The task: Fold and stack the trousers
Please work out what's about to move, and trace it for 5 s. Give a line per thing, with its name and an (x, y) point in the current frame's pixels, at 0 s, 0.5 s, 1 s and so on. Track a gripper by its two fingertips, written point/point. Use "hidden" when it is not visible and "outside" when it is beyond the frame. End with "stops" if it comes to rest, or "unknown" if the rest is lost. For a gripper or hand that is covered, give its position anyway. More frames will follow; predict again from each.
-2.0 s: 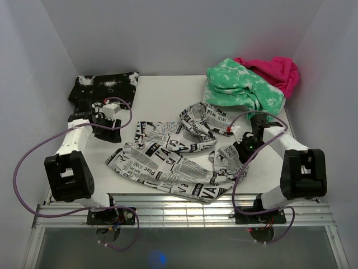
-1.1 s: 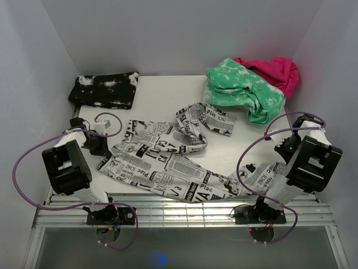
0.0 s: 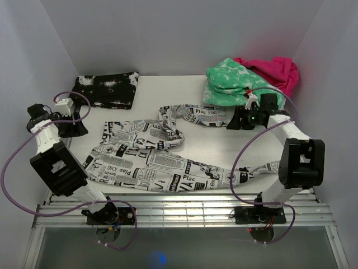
newspaper-print trousers: (162, 153) (162, 153) (162, 153) (162, 153) (163, 153) (166, 152) (171, 147) stops
green tie-dye trousers: (243, 89) (245, 86) (251, 82) stops
pink trousers: (271, 74) (272, 71) (272, 63) stops
robot's left gripper: (76, 132)/(87, 131) (78, 133)/(89, 132) (79, 134)/(90, 133) (80, 135)/(91, 133) (93, 127)/(103, 127) (109, 126)/(109, 126) (97, 125)/(97, 125) (95, 125)/(95, 125) (89, 116)/(101, 117) (102, 133)/(112, 132) (106, 128)/(116, 126)
robot's right gripper: (227, 127)/(235, 127) (226, 114)/(235, 114) (234, 108)/(245, 109) (217, 117)/(227, 118) (226, 122)/(226, 122) (250, 115)/(250, 115) (280, 123)/(280, 123) (283, 129)/(283, 129) (277, 136)/(291, 125) (268, 178)/(272, 163) (276, 170)/(280, 155)

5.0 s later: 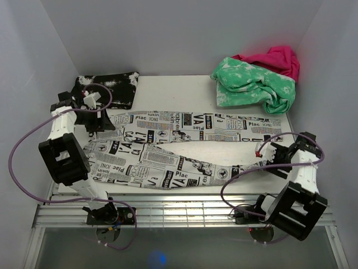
newspaper-print trousers: (172, 147) (172, 147) (172, 147) (173, 147) (173, 146) (173, 146) (173, 146) (174, 146) (179, 149) stops
robot's left gripper: (105, 130)/(115, 128) (108, 126)/(118, 124) (108, 127)/(118, 125) (108, 126)/(118, 124) (106, 125)/(117, 123) (92, 128)/(104, 124) (85, 134)/(98, 131) (82, 138)/(95, 134) (84, 152)/(95, 150) (77, 166)/(89, 165) (69, 132)/(81, 132)
robot's right gripper: (275, 172)/(279, 157) (278, 169)/(279, 158) (281, 165)/(281, 164) (292, 159)/(292, 159) (273, 136)/(273, 136) (281, 140)/(287, 137) (271, 146)/(280, 146) (278, 151)/(278, 151) (289, 172)/(289, 172) (298, 180)/(298, 180) (300, 154)/(313, 149)

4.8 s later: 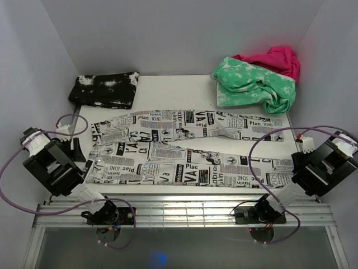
newspaper-print trousers: (181, 150) (181, 150) (181, 151) (179, 151) (174, 151) (173, 151) (175, 145) (176, 141) stops
robot's left gripper: (74, 161)/(85, 160) (90, 123)/(100, 123) (104, 134)/(113, 133) (87, 132)/(98, 130) (85, 133)/(97, 133) (94, 158)/(105, 158) (102, 151)/(112, 150) (78, 97)/(90, 100) (89, 111)/(99, 110) (83, 107)/(93, 106) (82, 113)/(93, 111)
robot's right gripper: (294, 179)/(307, 176) (282, 137)/(291, 133) (261, 135)/(267, 132) (267, 142)/(274, 139) (260, 151)/(264, 147) (252, 170)/(256, 167) (256, 153)/(261, 150) (270, 105)/(279, 97) (262, 125)/(267, 124) (265, 121)/(272, 122) (266, 115)/(273, 117)

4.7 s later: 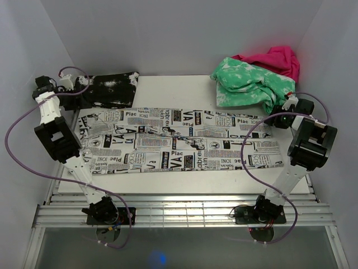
robot's left gripper: (82, 107)/(92, 106) (82, 115)/(92, 113) (80, 120)/(90, 118) (81, 120)/(91, 118) (78, 115)/(87, 113) (80, 116)/(88, 114) (81, 118)/(90, 116) (88, 117)/(88, 117) (82, 111)/(82, 111) (73, 110)/(73, 110) (73, 106)/(73, 106)
robot's right gripper: (265, 122)/(272, 123) (266, 115)/(272, 117) (266, 117)/(268, 118) (266, 118)/(266, 118) (271, 111)/(271, 111) (271, 113)/(271, 113) (270, 113)/(270, 113) (270, 112)/(270, 112) (278, 110)/(278, 110) (286, 112)/(286, 112) (287, 105)/(287, 105)

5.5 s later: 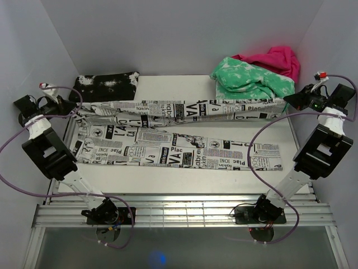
newspaper-print trousers: (175, 134) (175, 144) (172, 150) (171, 150) (171, 150) (171, 150) (172, 150) (173, 152) stops
robot's left gripper: (75, 103)/(75, 103) (70, 125)/(70, 125) (65, 141)/(72, 145) (68, 143)/(76, 149) (89, 129)/(92, 138) (92, 137)/(94, 146) (96, 150)/(96, 151) (92, 144)/(92, 144) (87, 163)/(87, 163) (85, 157)/(90, 166) (89, 149)/(93, 163)
robot's right gripper: (285, 97)/(285, 97) (289, 118)/(289, 118) (279, 152)/(285, 146) (271, 149)/(275, 141) (249, 151)/(249, 143) (232, 155)/(232, 148) (233, 157)/(233, 157) (237, 149)/(237, 149) (244, 161)/(244, 161) stops

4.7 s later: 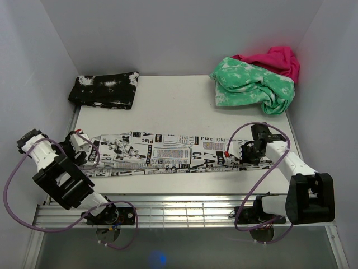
newspaper-print trousers: (173, 154) (173, 154) (173, 156) (173, 159) (173, 157) (172, 153) (171, 153) (170, 154) (169, 154) (169, 154) (173, 147)
robot's left gripper: (81, 148)/(87, 161) (91, 153)/(92, 157) (89, 159)/(89, 159) (97, 178)/(97, 178) (94, 168)/(94, 170) (82, 148)/(85, 156) (93, 148)/(99, 154) (92, 165)/(97, 168) (86, 142)/(94, 147) (94, 164)/(99, 164) (107, 150)/(111, 150)
robot's right gripper: (244, 163)/(244, 163) (244, 161)/(244, 161) (245, 157)/(245, 157) (247, 167)/(247, 167) (245, 163)/(246, 153) (264, 136)/(269, 131) (256, 152)/(262, 150) (258, 152)/(265, 149) (211, 122)/(213, 116) (194, 142)/(196, 139) (209, 142)/(212, 139)

